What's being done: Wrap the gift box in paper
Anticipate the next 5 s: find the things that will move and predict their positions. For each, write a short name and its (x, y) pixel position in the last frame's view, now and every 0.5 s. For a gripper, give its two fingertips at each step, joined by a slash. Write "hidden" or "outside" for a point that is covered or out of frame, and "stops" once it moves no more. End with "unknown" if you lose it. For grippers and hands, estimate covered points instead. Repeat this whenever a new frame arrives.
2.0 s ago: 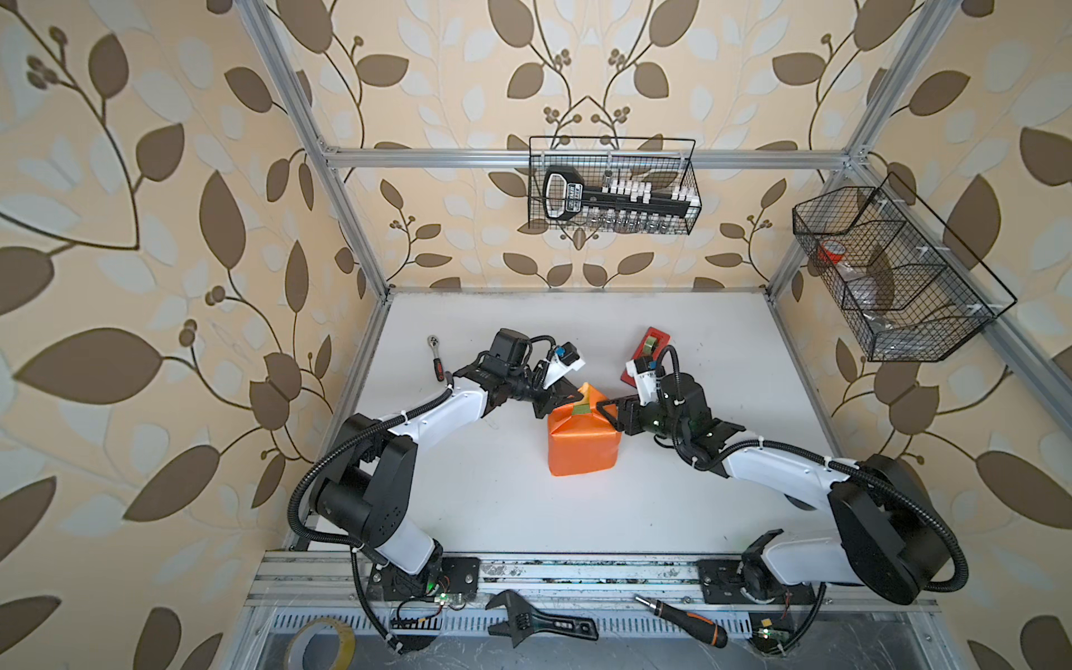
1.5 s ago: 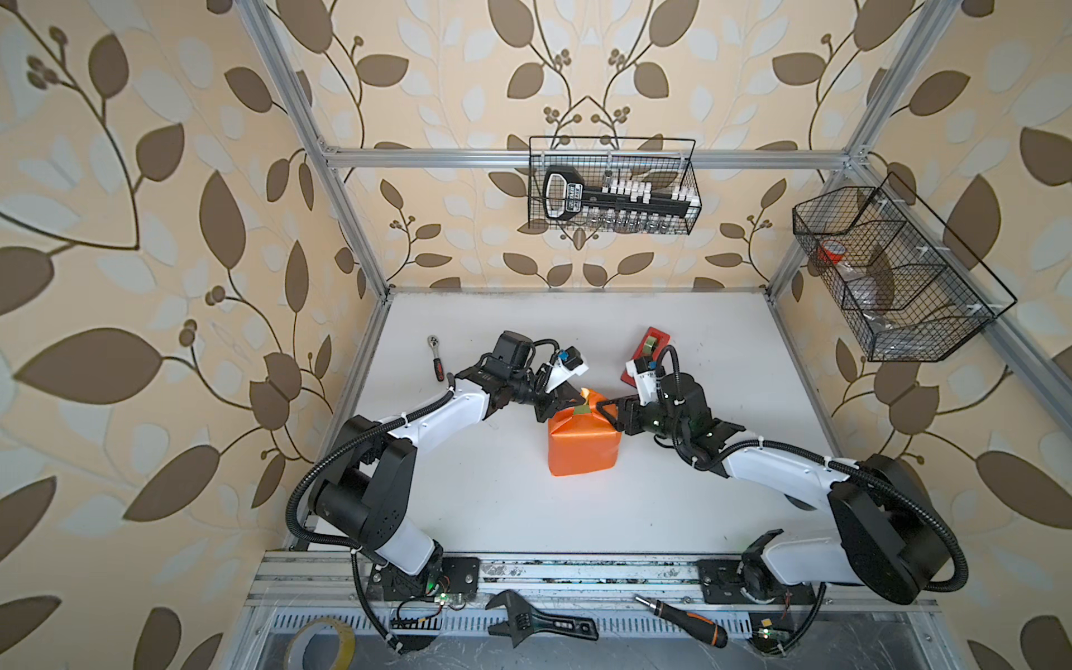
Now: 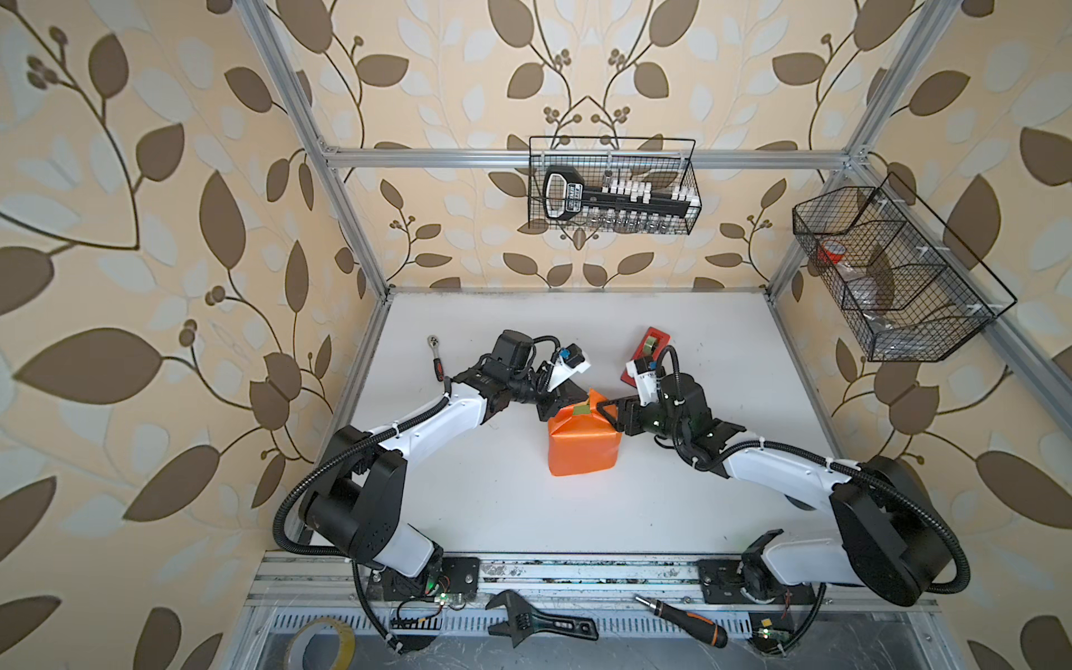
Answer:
left gripper: (586, 400)/(590, 397) (586, 405)/(590, 402) (589, 415)/(592, 412) (590, 424)/(593, 421) (590, 431)/(594, 427) (590, 434)/(594, 429) (586, 429)/(590, 424) (584, 424)/(586, 419) (586, 429)/(588, 424) stops
right gripper: (596, 407)/(598, 402) (598, 410)/(600, 405) (602, 413)/(603, 408) (604, 411)/(606, 406) (601, 411)/(603, 406) (598, 419)/(600, 414) (601, 424)/(603, 419) (600, 425)/(602, 420) (597, 421)/(599, 416) (602, 428)/(603, 423) (606, 429)/(608, 424)

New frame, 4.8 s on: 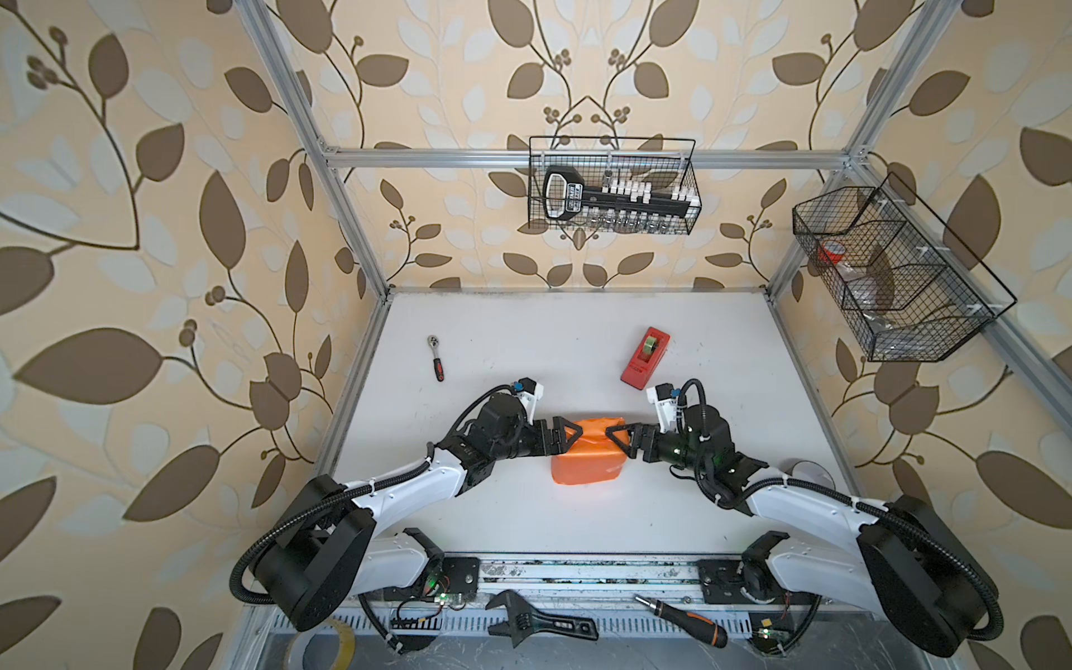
right gripper: (605, 432)/(606, 427) (608, 424)/(610, 419) (632, 404)/(635, 399) (641, 366)/(647, 359) (639, 363)/(646, 355) (638, 363)/(645, 354) (638, 360)/(645, 352) (635, 356)/(641, 352) (627, 370)/(632, 366) (631, 375)/(634, 372) (634, 381)/(636, 377)

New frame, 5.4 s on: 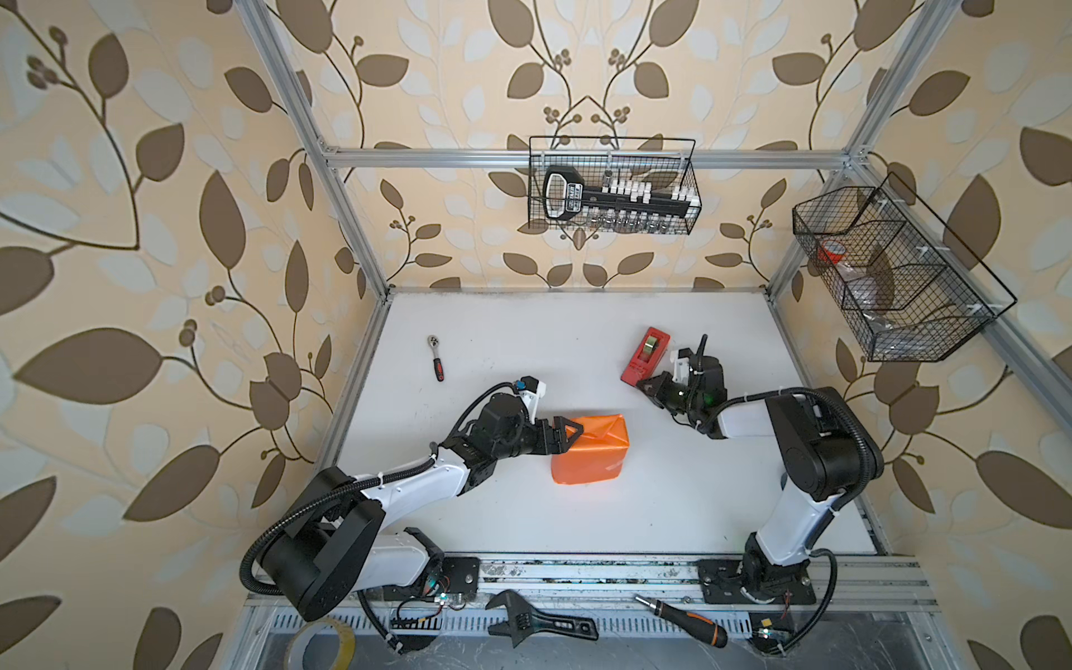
right gripper: (637, 385)/(638, 382) (643, 394)/(644, 391) (633, 407)/(634, 405) (600, 429)/(600, 425) (592, 434)/(592, 430) (590, 436)/(590, 433) (591, 437)/(591, 434) (590, 439)/(592, 434) (592, 441)/(594, 434) (595, 442)/(598, 436) (586, 434)/(590, 430)

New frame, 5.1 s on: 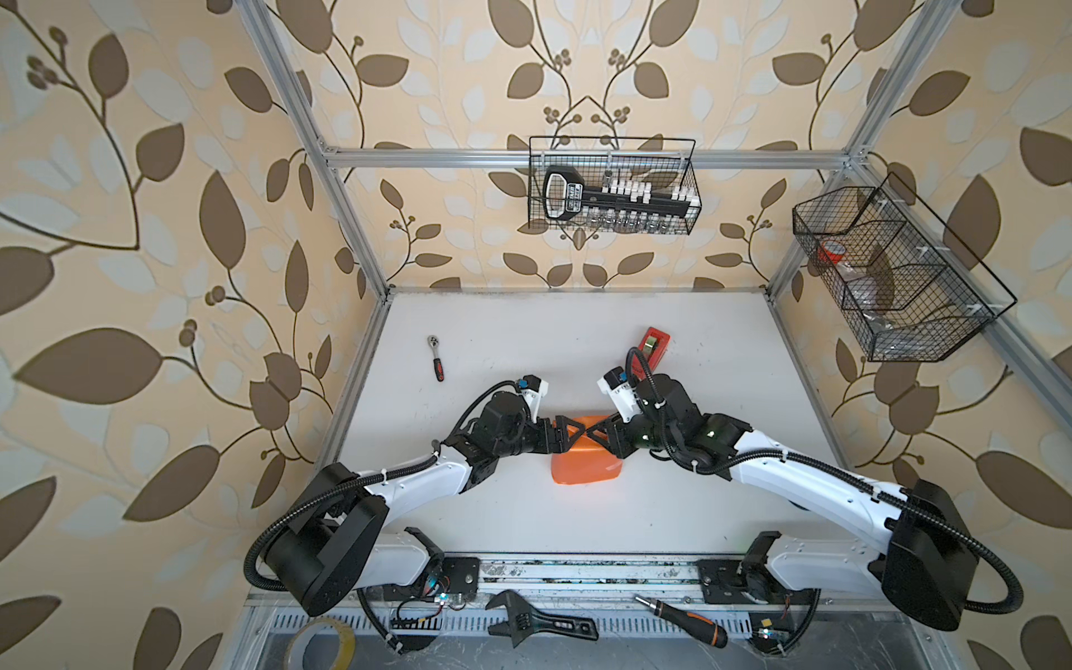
orange paper-wrapped gift box: (590, 449) (590, 449) (590, 449) (590, 449) (590, 449) (590, 449) (588, 435) (582, 405) (581, 395) stops
left gripper: (585, 429)/(586, 424) (585, 429)/(586, 424) (585, 429)/(586, 424) (585, 429)/(586, 424) (577, 443)/(579, 437) (564, 466)/(567, 460) (560, 456)/(563, 451) (558, 407)/(559, 400) (518, 376)/(490, 374) (479, 381)/(422, 385) (480, 398)/(420, 399)
right gripper: (585, 432)/(588, 429) (593, 414)/(595, 410) (588, 429)/(590, 425) (595, 447)/(596, 443) (601, 453)/(603, 449) (605, 456)/(608, 451) (603, 440)/(606, 435) (597, 401)/(601, 396) (656, 373)/(678, 369) (708, 381)/(758, 381) (709, 396)/(764, 399)

